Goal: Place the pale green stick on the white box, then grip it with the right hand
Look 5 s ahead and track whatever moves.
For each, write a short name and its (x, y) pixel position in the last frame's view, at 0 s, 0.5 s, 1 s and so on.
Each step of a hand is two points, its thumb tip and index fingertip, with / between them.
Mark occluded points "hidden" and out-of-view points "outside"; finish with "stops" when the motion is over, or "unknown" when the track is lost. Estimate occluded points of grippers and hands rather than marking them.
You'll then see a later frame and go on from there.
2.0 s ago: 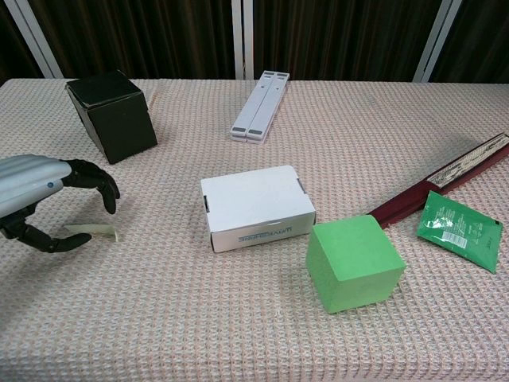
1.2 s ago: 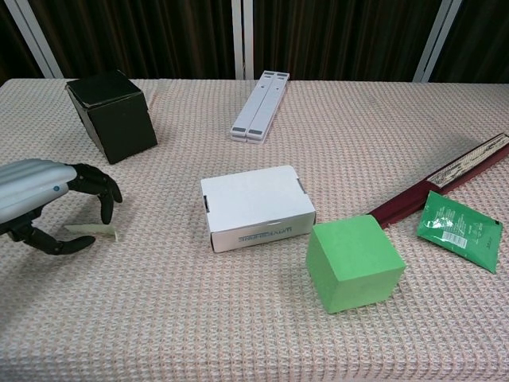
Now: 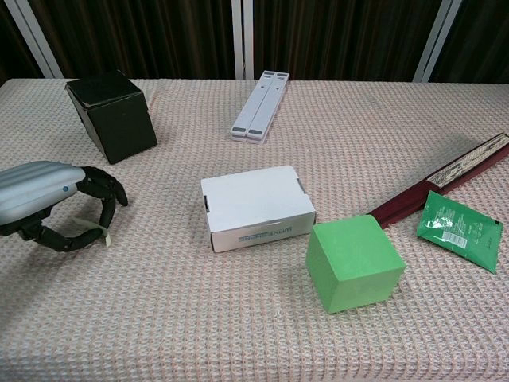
pale green paper stick: (95, 228) (103, 212) (189, 185) (239, 186) (247, 191) (257, 189) (261, 189) stops
left robot hand: (101, 232)/(103, 228) (111, 216)/(113, 213) (196, 191)/(199, 188) (246, 193)/(250, 189) (253, 196)/(258, 190) (256, 192)/(270, 177) (191, 171)/(213, 131) outside outside outside outside
right robot hand: outside outside outside outside outside outside outside outside (357, 119)/(341, 165) (315, 146)/(301, 184) (306, 163)/(279, 193)

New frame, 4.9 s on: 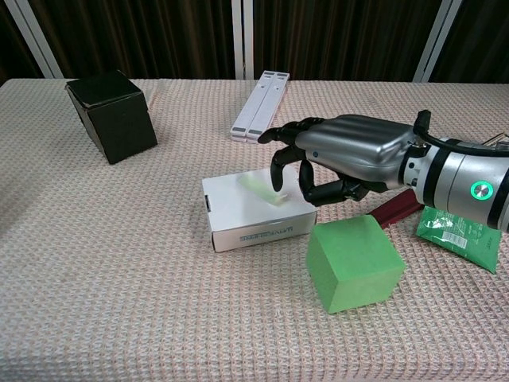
right robot hand: (305, 162)/(278, 190) (310, 171)/(286, 202) (307, 169)/(282, 200) (305, 174)/(281, 206) (309, 174)/(286, 206) (304, 174)/(281, 206) (304, 177)/(282, 209) (303, 180)/(282, 212) (306, 171)/(282, 204) (301, 173)/(279, 205) (301, 167)/(278, 199)

